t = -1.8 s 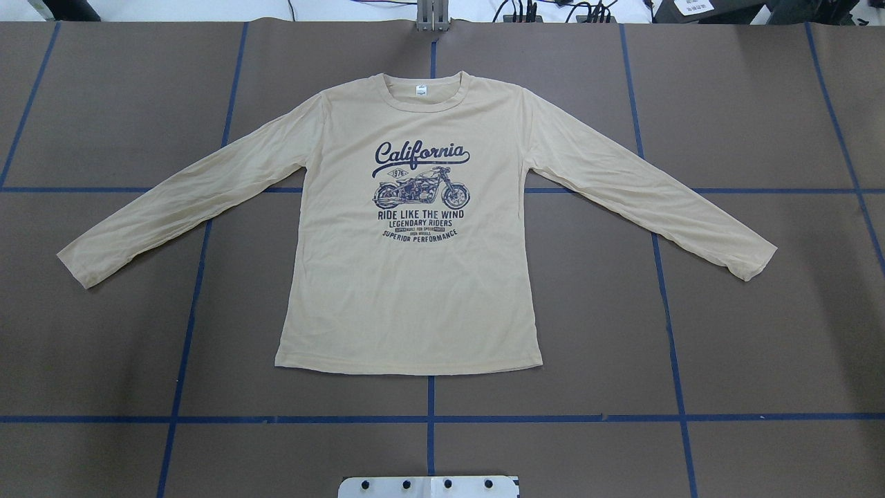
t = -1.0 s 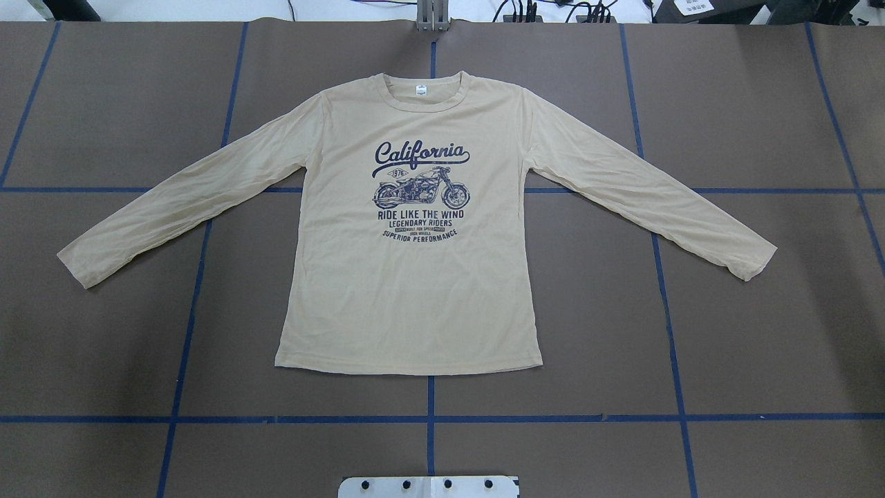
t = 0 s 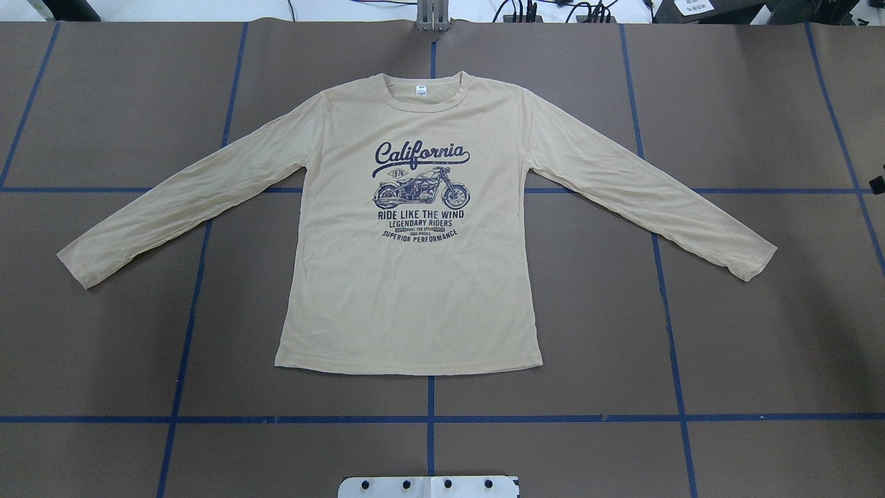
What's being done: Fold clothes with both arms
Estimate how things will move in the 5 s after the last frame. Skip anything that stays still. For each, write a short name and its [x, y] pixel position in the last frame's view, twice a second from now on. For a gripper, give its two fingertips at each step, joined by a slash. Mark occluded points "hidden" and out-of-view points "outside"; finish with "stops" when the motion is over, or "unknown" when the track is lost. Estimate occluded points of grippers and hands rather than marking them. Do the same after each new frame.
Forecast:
robot's right gripper: [877, 189]/outside [803, 213]/[849, 211] [760, 239]/[807, 239] [739, 252]/[786, 249] [730, 251]/[776, 249] [732, 257]/[777, 255] [732, 264]/[774, 262] [733, 267]/[770, 265] [733, 265]/[751, 264] [742, 251]/[743, 251] [698, 201]/[699, 201]

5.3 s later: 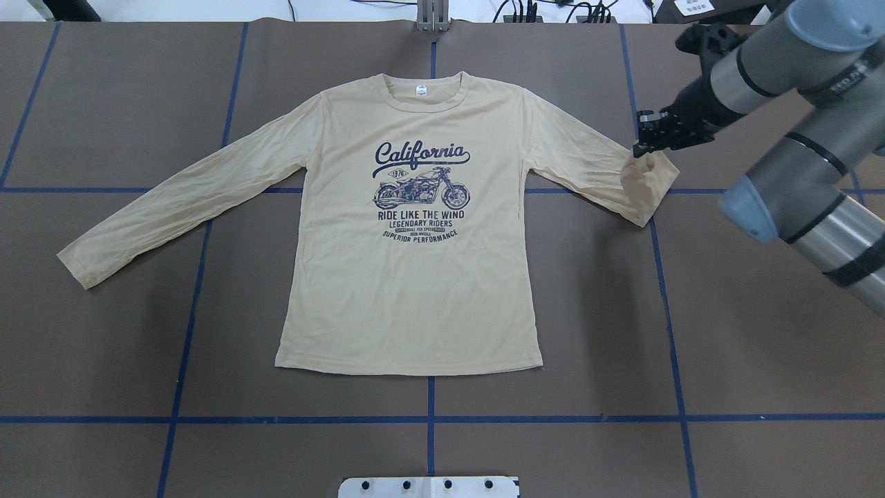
cream long-sleeved shirt: [407, 219] [402, 217] [391, 216] stops
robot's left gripper: outside outside outside outside outside outside outside outside [6, 166]/[59, 161] [48, 227]/[100, 216] [32, 253]/[83, 240]
robot's right gripper: [642, 159]/[643, 159] [544, 105]/[545, 106] [459, 57]/[460, 58] [385, 75]/[387, 75] [362, 105]/[363, 105] [351, 110]/[358, 110] [312, 106]/[357, 112] [332, 94]/[387, 105] [409, 115]/[464, 121] [521, 146]/[578, 145] [574, 162]/[630, 161]

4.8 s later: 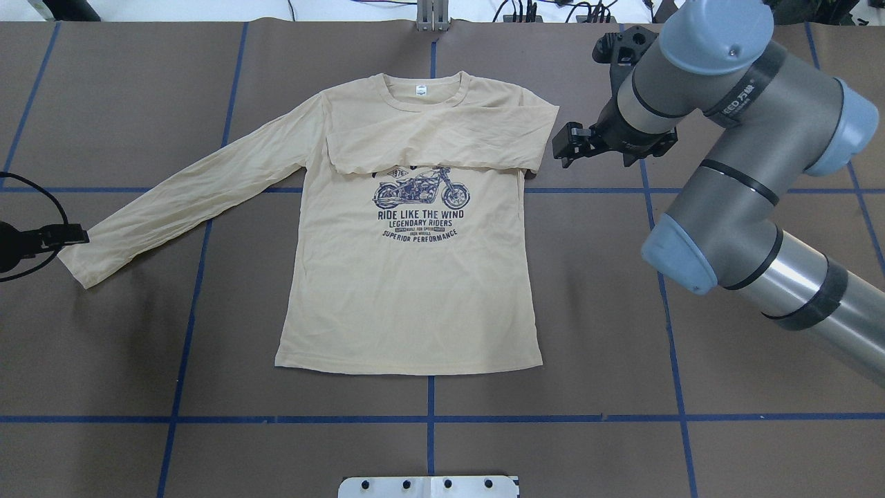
cream long-sleeved shirt: [390, 221] [390, 221] [390, 221] [390, 221] [390, 221] [390, 221] [392, 221] [395, 220] [398, 218] [406, 219] [416, 223]
robot's left gripper: [33, 250]/[84, 237] [39, 259]/[89, 247] [50, 267]/[98, 257] [59, 269]/[98, 261] [66, 267]/[95, 261] [81, 264]/[90, 262] [99, 262]/[100, 261] [120, 211]/[121, 210] [177, 104]/[178, 104] [274, 45]/[275, 44] [406, 83]/[406, 82]
robot's right gripper: [564, 162]/[620, 161] [583, 156]/[641, 156] [586, 152]/[643, 152] [586, 150]/[643, 151] [586, 150]/[644, 150] [586, 149]/[644, 150] [593, 144]/[650, 146] [621, 149]/[682, 149] [665, 162]/[729, 154] [678, 165]/[741, 156] [682, 163]/[746, 154]

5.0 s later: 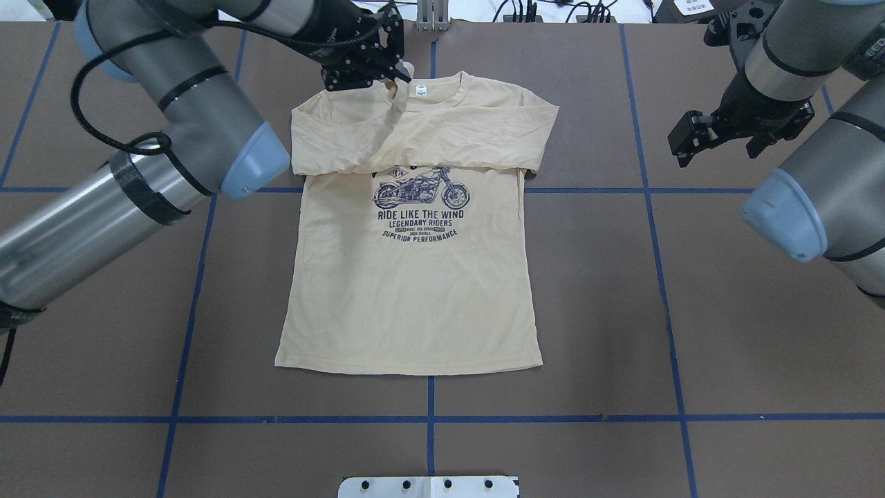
robot's left gripper: [404, 81]/[404, 80] [449, 97]/[449, 97] [470, 96]/[471, 95] [486, 135]/[486, 134] [489, 178]/[490, 178] [472, 192]/[498, 175] [423, 182]/[462, 155] [328, 198]/[371, 175] [280, 212]/[325, 193] [272, 213]/[318, 194] [266, 210]/[311, 191]
robot's right gripper: [682, 163]/[746, 154] [687, 164]/[750, 155] [690, 165]/[753, 155] [691, 166]/[753, 156] [690, 166]/[752, 157] [684, 167]/[746, 159] [652, 178]/[711, 170] [584, 219]/[639, 221] [542, 291]/[594, 296] [514, 337]/[564, 340] [500, 337]/[547, 340]

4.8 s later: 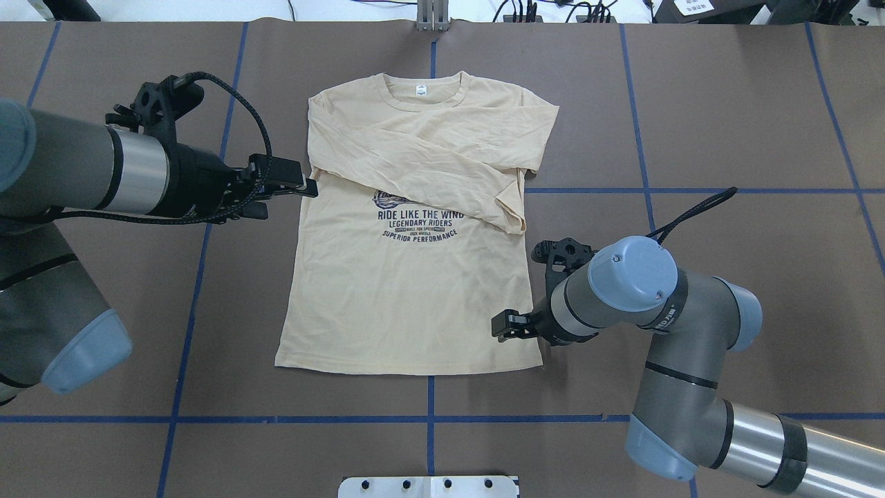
robot's left gripper: [268, 210]/[313, 191] [264, 211]/[310, 191] [264, 211]/[310, 192] [259, 215]/[305, 195] [230, 263]/[276, 245] [255, 332]/[301, 316] [258, 347]/[303, 333] [271, 354]/[313, 341] stops
robot's right gripper: [501, 337]/[550, 340] [503, 338]/[544, 341] [509, 341]/[535, 343] [522, 346]/[523, 346] [518, 345]/[519, 345] [518, 339]/[519, 339] stops

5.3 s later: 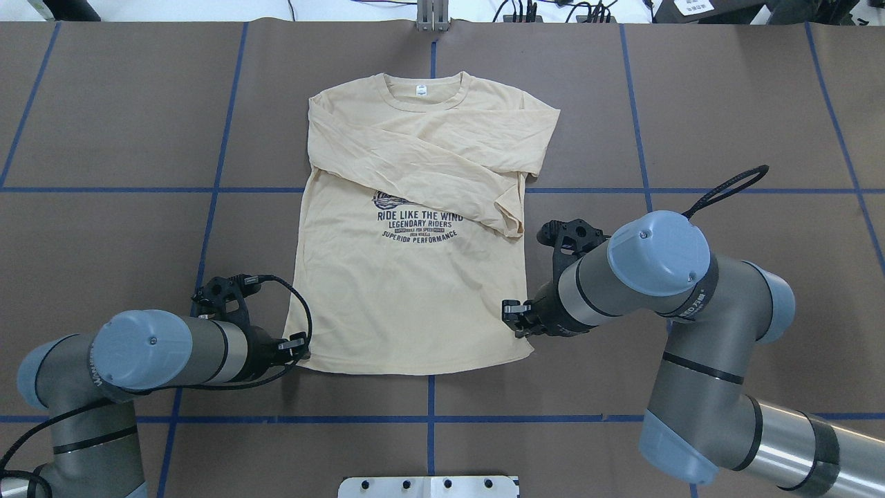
cream long-sleeved shirt: [418, 227] [418, 228] [422, 232] [432, 252] [439, 290] [443, 276] [446, 235] [449, 212] stops
robot's left gripper: [283, 357]/[308, 350] [296, 352]/[297, 352] [299, 356]/[300, 355] [303, 374]/[304, 374] [311, 416]/[313, 415] [322, 362]/[323, 361] [329, 218]/[331, 218] [334, 127]/[336, 126] [345, 110]/[347, 109] [358, 108]/[359, 108] [356, 122]/[357, 121]
robot's right gripper: [518, 332]/[519, 332] [519, 333]/[520, 333] [529, 345]/[530, 345] [539, 391]/[541, 391] [536, 441]/[537, 441] [548, 375]/[549, 375] [555, 286]/[556, 287] [561, 197]/[562, 197] [562, 173]/[563, 173] [554, 168]/[555, 169] [564, 160]/[564, 160]

